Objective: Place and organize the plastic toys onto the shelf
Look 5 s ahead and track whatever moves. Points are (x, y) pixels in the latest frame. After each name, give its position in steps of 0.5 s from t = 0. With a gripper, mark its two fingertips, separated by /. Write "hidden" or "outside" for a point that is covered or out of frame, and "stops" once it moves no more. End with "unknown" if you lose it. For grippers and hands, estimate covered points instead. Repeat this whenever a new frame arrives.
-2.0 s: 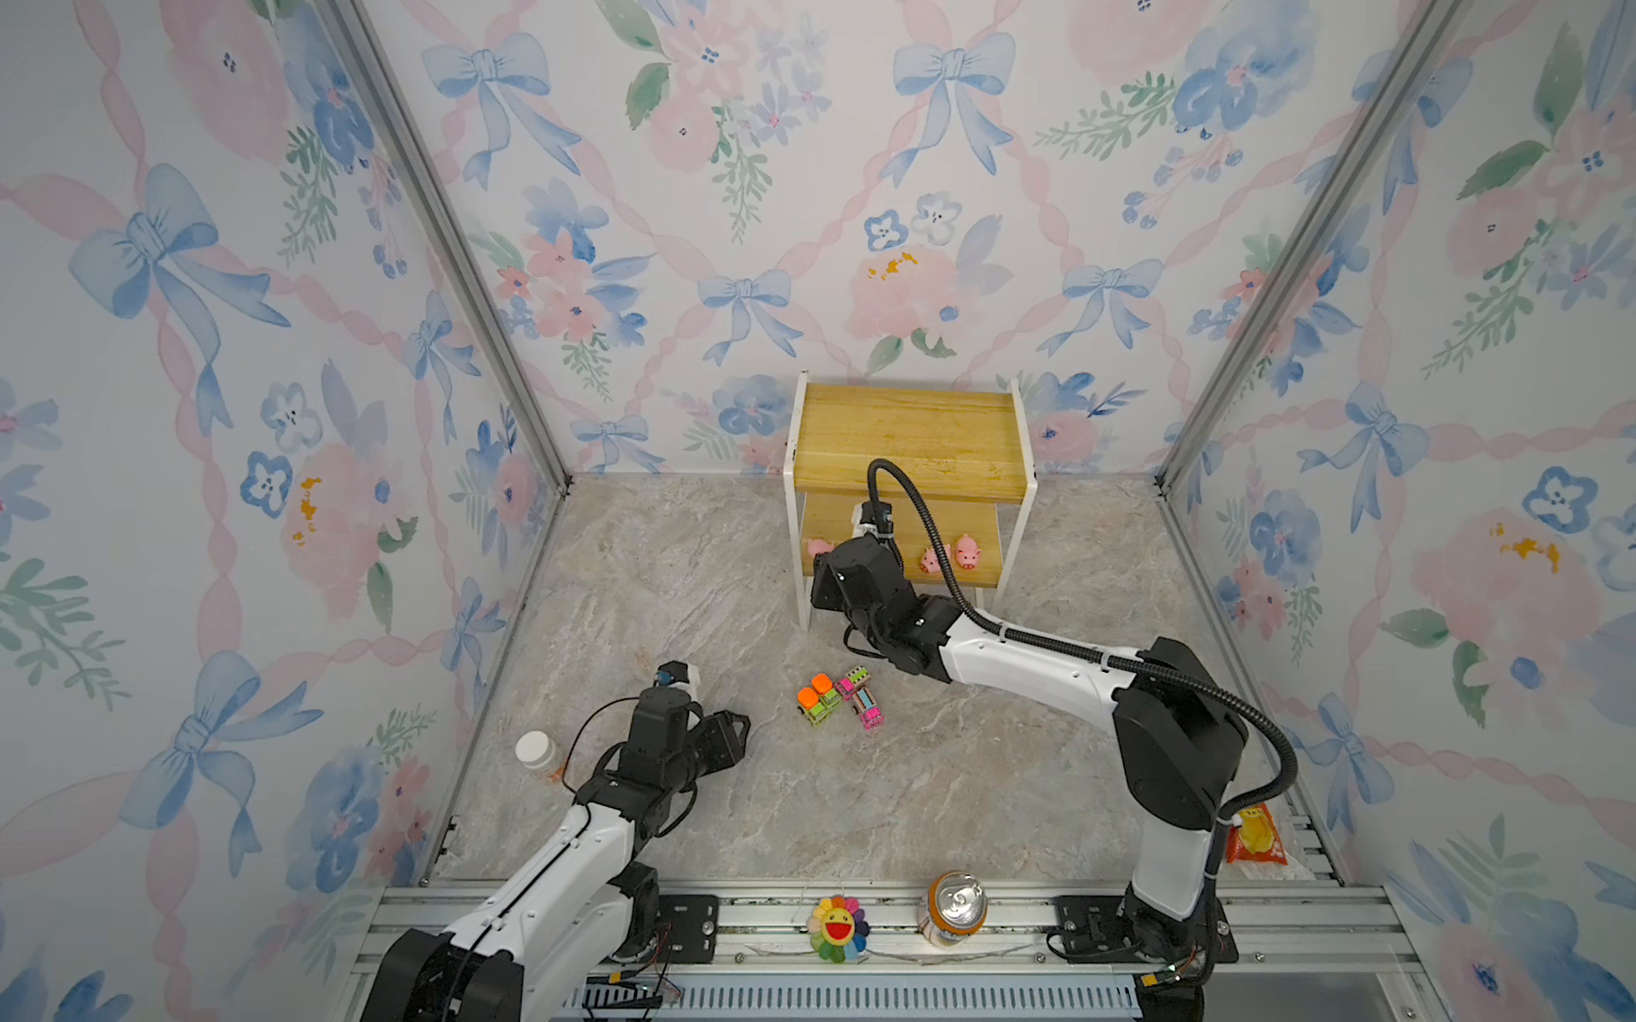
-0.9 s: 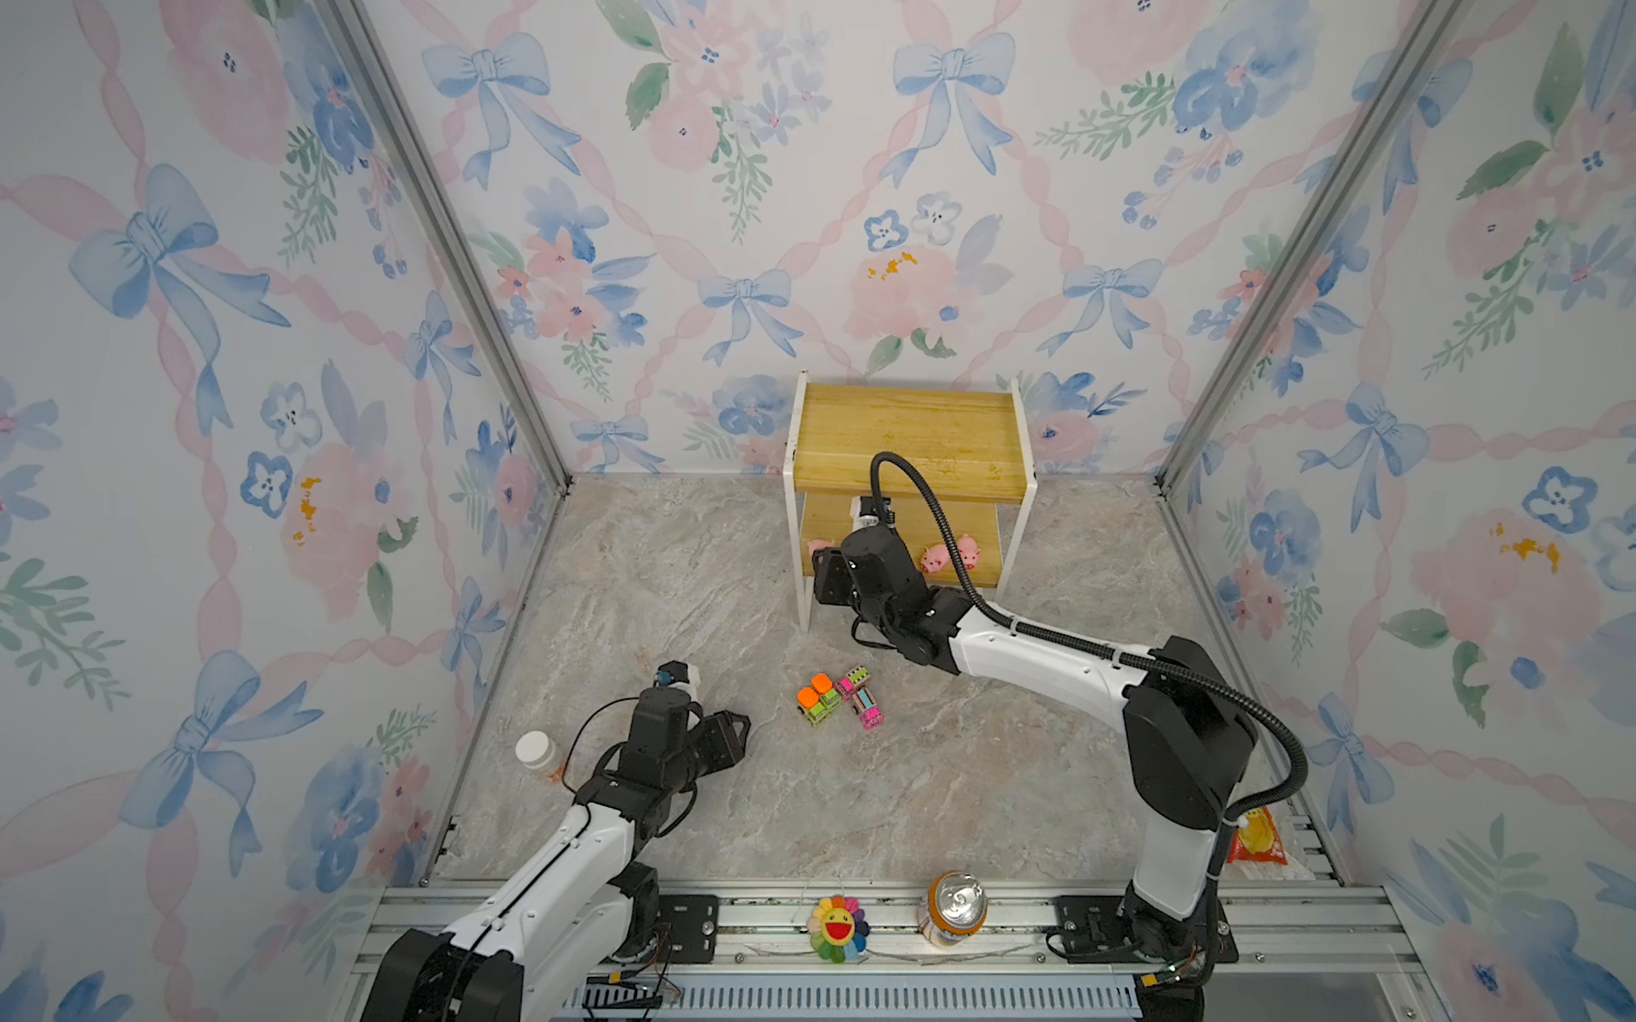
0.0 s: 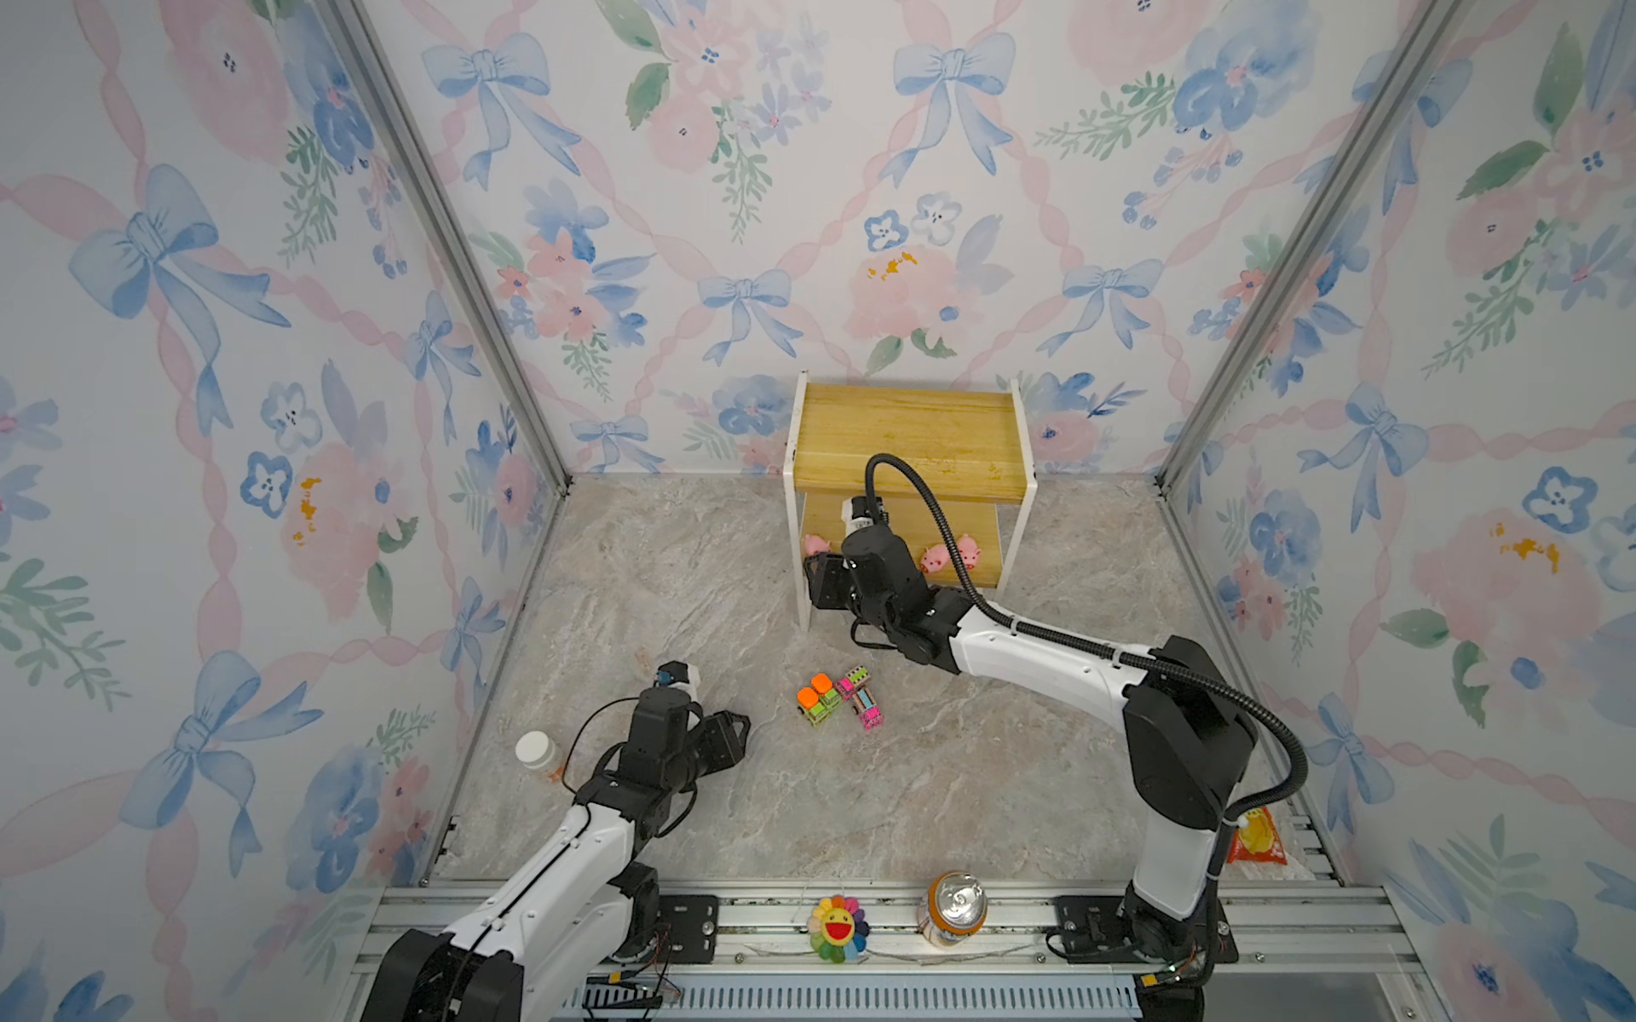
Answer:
robot's right gripper: (807, 560)/(829, 562) (812, 564)/(836, 564) (823, 566)/(845, 565) (826, 565)/(845, 563) (823, 558)/(839, 556) (832, 566)/(843, 564) (835, 563)/(845, 561) (837, 562)/(841, 562) (827, 582)/(827, 582) (836, 587)/(836, 587) (842, 584)/(842, 584)

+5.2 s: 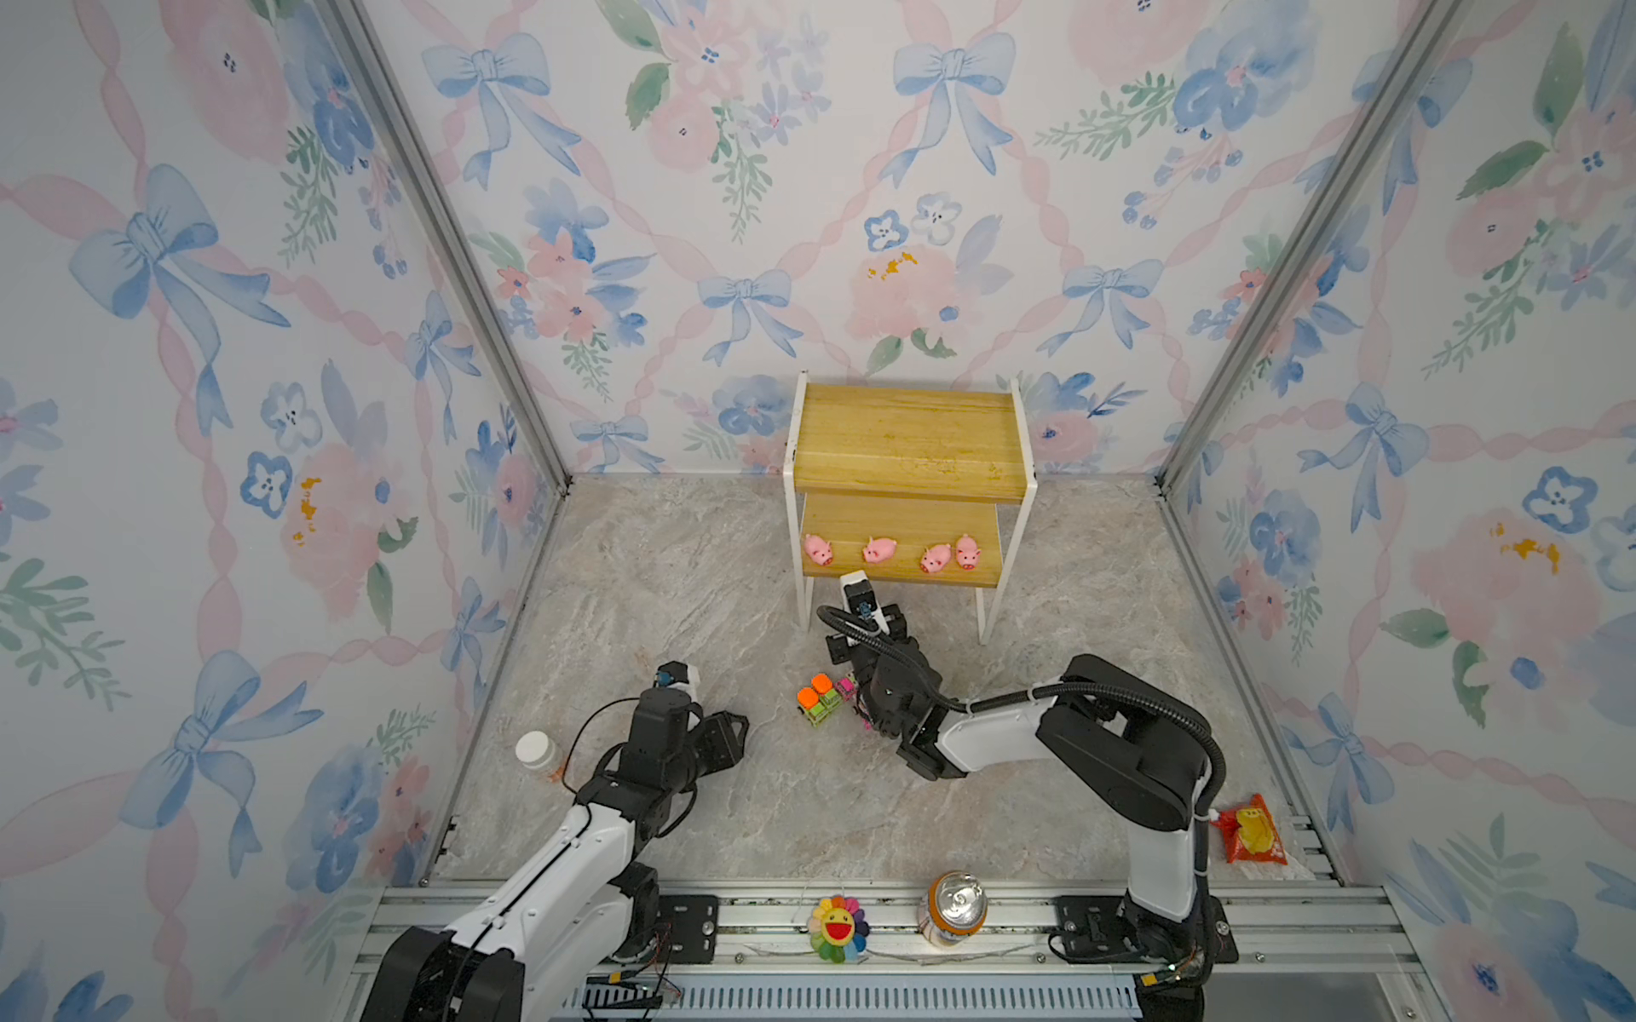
pink and blue toy truck: (864, 708) (864, 708) (864, 708) (864, 708) (864, 708) (864, 708) (864, 708) hidden hidden (910, 534) (964, 438)
robot's left gripper: (723, 727)/(744, 719) (722, 728)/(744, 720) (725, 728)/(748, 721) (728, 729)/(750, 721) (732, 728)/(755, 722) (741, 730)/(765, 724) (748, 731)/(772, 725) (748, 731)/(772, 726) (748, 730)/(772, 724) (750, 725)/(773, 720) (755, 709)/(779, 705)
robot's right gripper: (845, 581)/(845, 581) (850, 573)/(850, 573) (862, 569)/(863, 569) (876, 571)/(876, 571) (878, 581)/(887, 578) (873, 675)/(901, 652) (865, 713)/(893, 694) (854, 712)/(881, 697) (864, 711)/(876, 704) (869, 606)/(882, 599) (966, 415)/(982, 414)

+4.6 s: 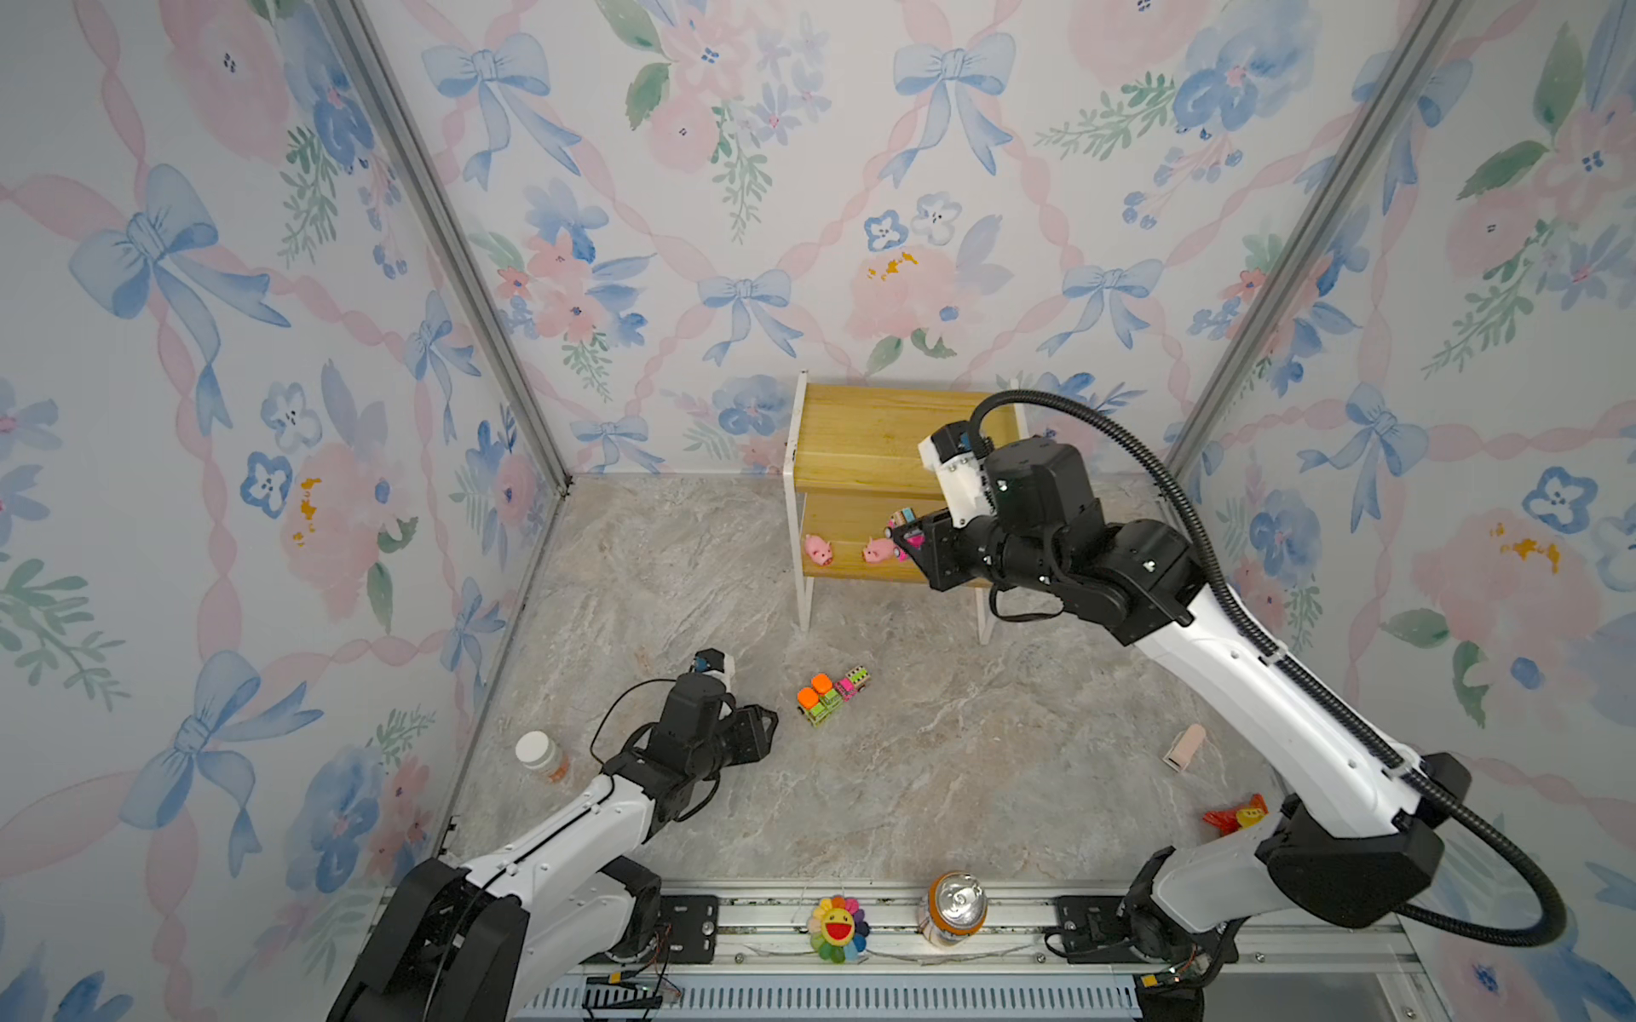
pink and blue toy truck: (910, 534) (969, 429) hidden hidden hidden hidden (974, 439) stops
robot's right gripper: (897, 535)/(911, 529) (954, 424)/(970, 423) (972, 421)/(988, 422) (965, 432)/(981, 432) (960, 432)/(989, 432) (947, 510)/(989, 500) (881, 678)/(917, 671) (847, 693)/(885, 689) (833, 690)/(871, 691) (833, 684)/(867, 685) (849, 684)/(879, 683)

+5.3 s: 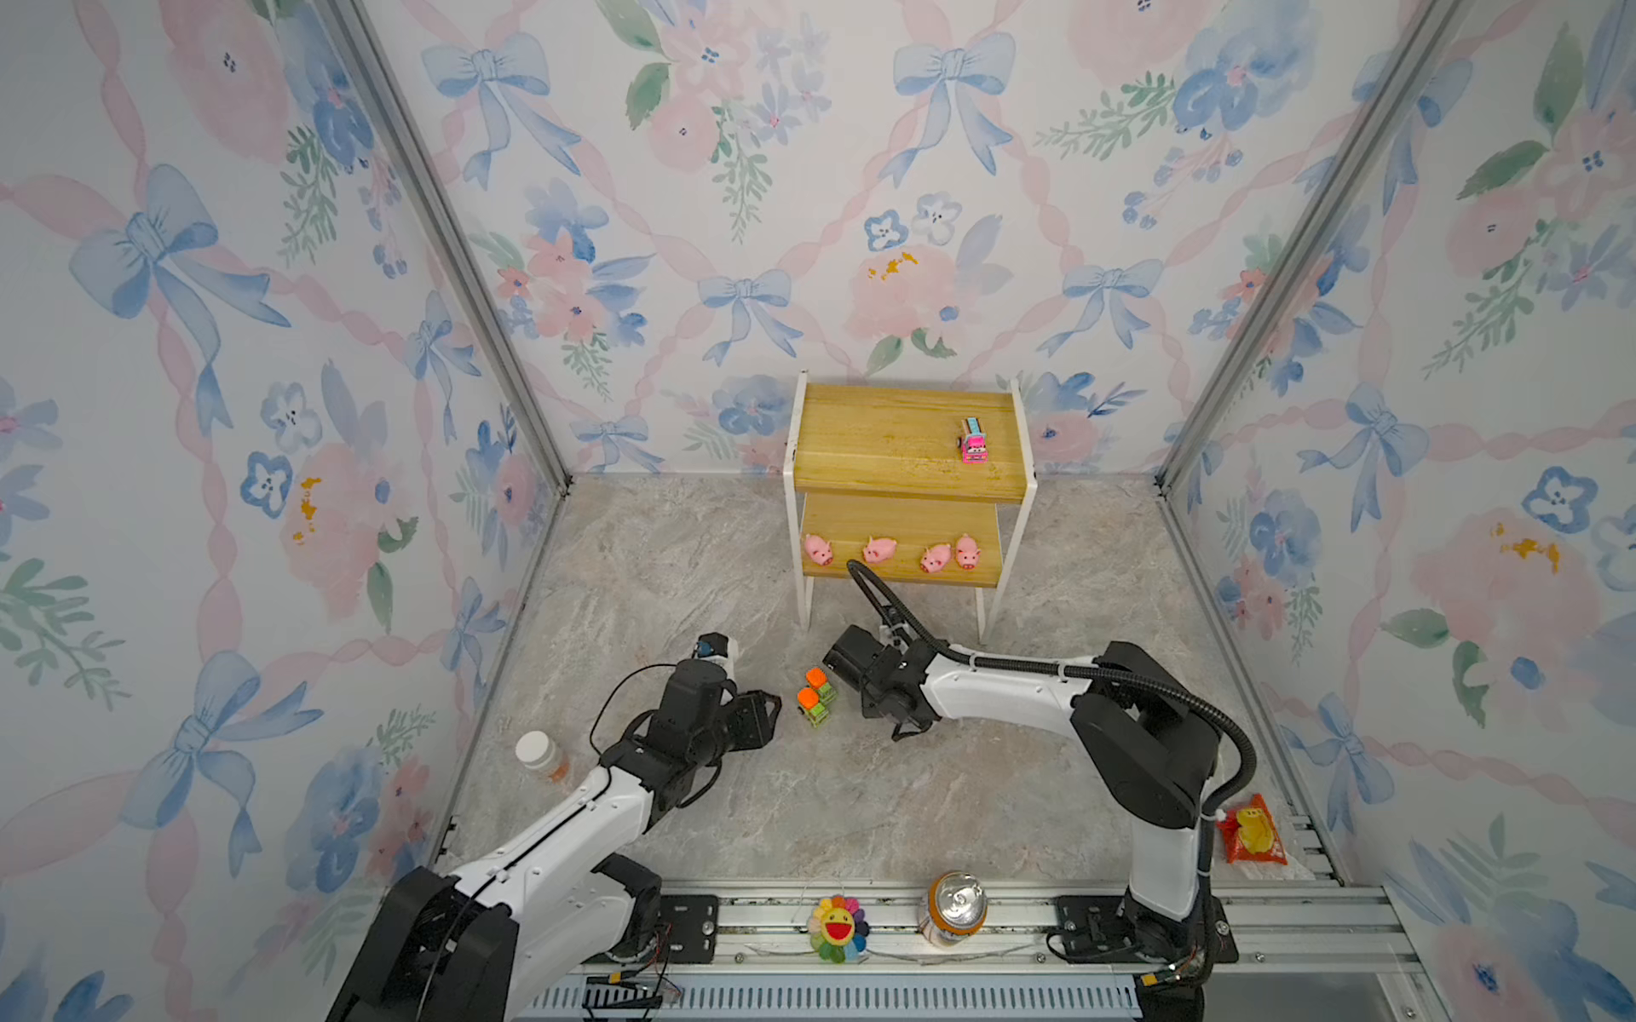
robot's right gripper: (882, 687)/(915, 685) (871, 669)/(910, 670) (845, 673)/(882, 677) (856, 670)/(877, 673) (863, 675)/(878, 676) (858, 686)/(872, 683) (890, 514)/(906, 512) (919, 425)/(935, 425) (919, 441)/(935, 441) stops

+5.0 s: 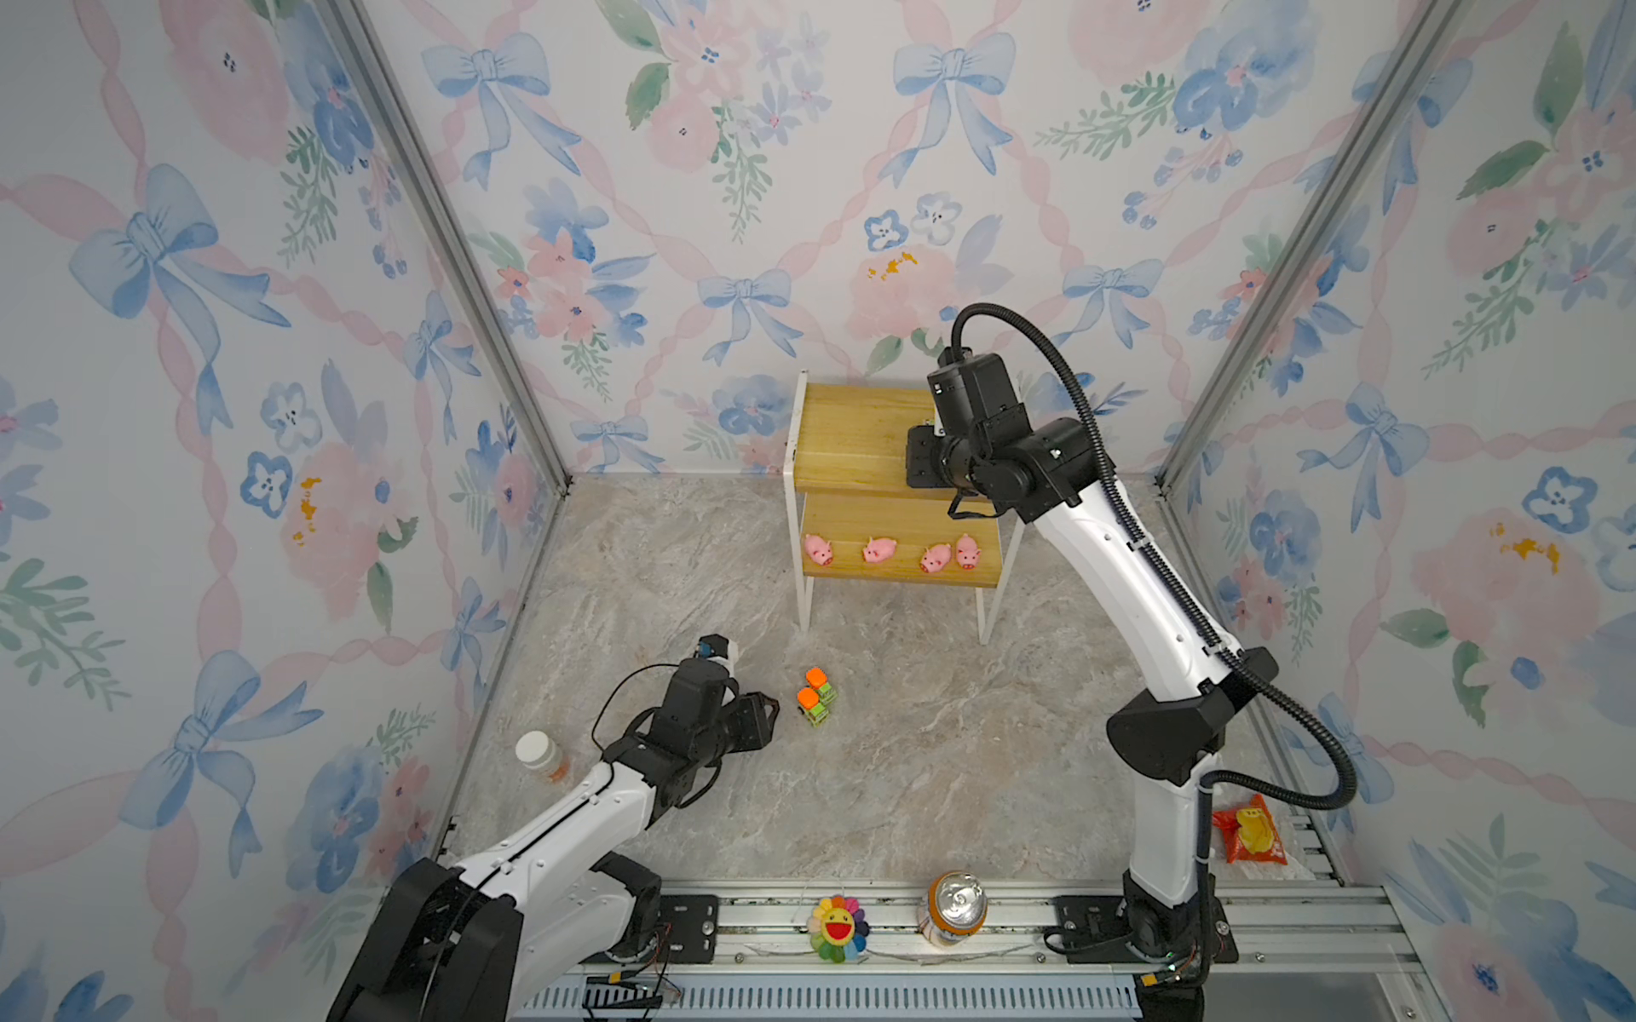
orange and green toy truck: (821, 685) (821, 685) (821, 685) hidden hidden hidden hidden (792, 554) (842, 476) hidden hidden
orange and green toy truck: (810, 705) (810, 705) (810, 705) (819, 711) (834, 721) (849, 731) (872, 741) stops
robot's right gripper: (913, 449)/(941, 449) (905, 465)/(949, 457) (863, 685)/(899, 665) (819, 698)/(852, 680) (811, 687)/(842, 669) (811, 696)/(839, 678) (813, 693)/(825, 685) (780, 631)/(793, 622) (860, 455)/(877, 452) (876, 434)/(893, 434) (874, 437)/(891, 438)

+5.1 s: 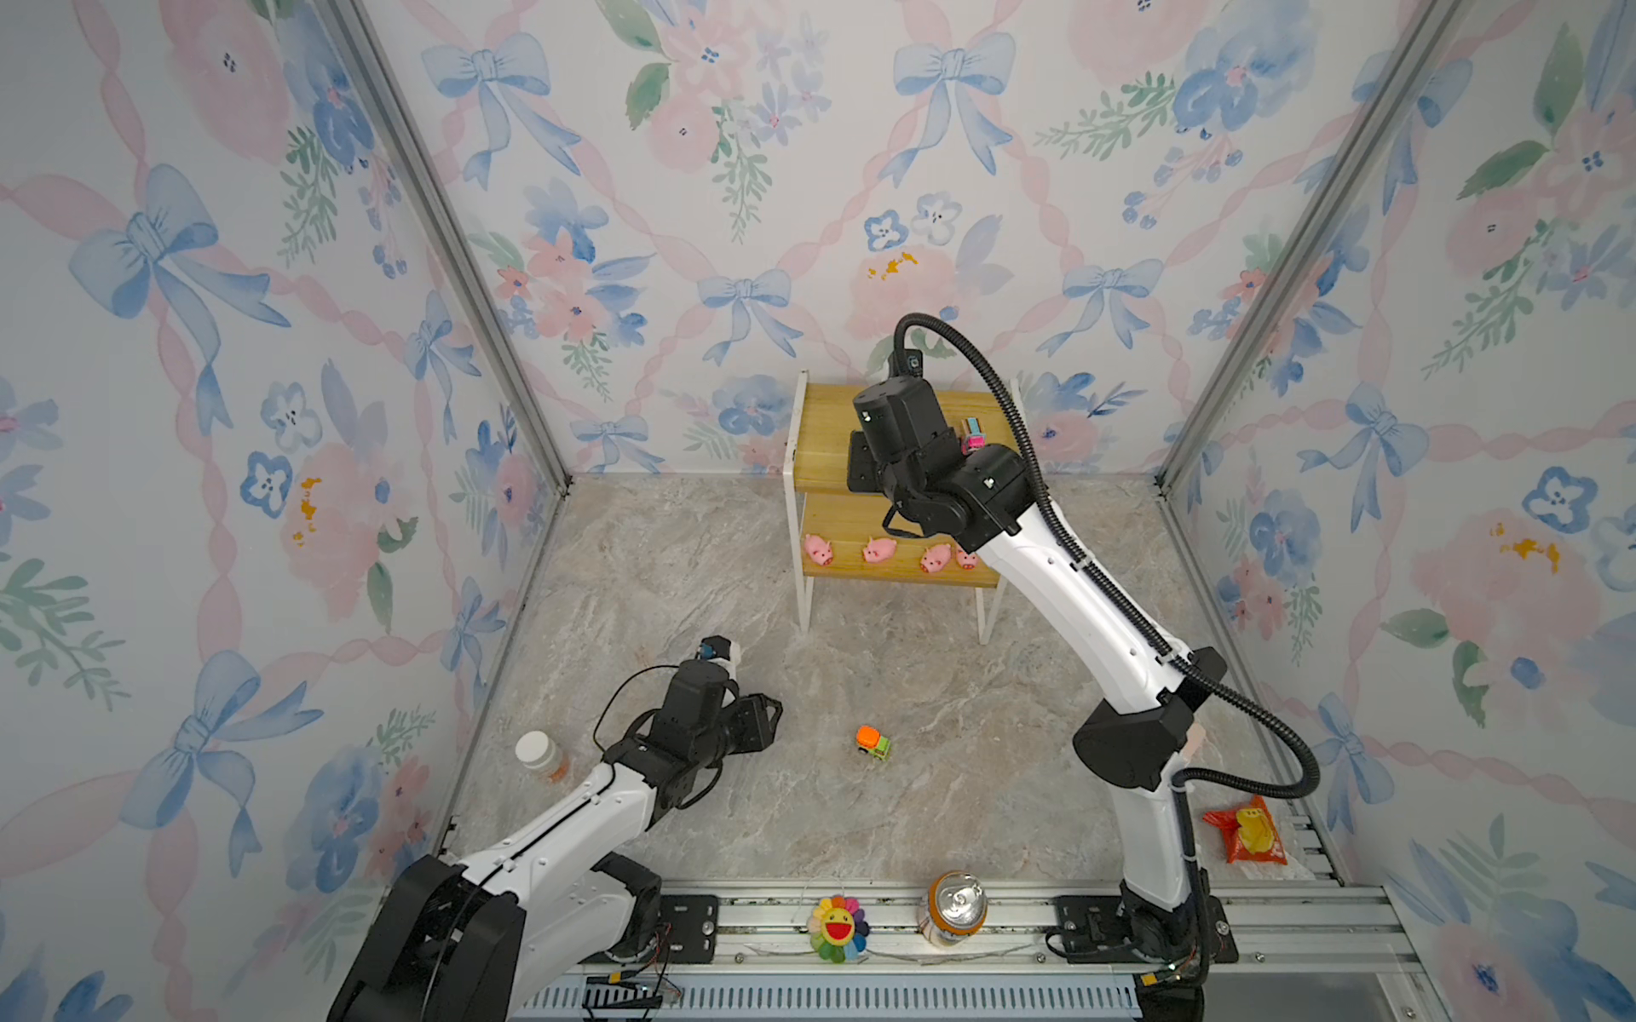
orange and green toy truck: (872, 741) (872, 741) (872, 741) (872, 741) (872, 741) (872, 741) (872, 741) hidden hidden (808, 698) (794, 707)
robot's right gripper: (871, 439)/(888, 439) (874, 436)/(890, 437) (873, 436)/(889, 437) (865, 436)/(891, 437) (856, 436)/(894, 435) (931, 552)/(978, 540) (874, 730)/(910, 707) (848, 754)/(876, 724) (858, 757)/(876, 738) (828, 720)/(843, 714) (801, 699)/(836, 695)

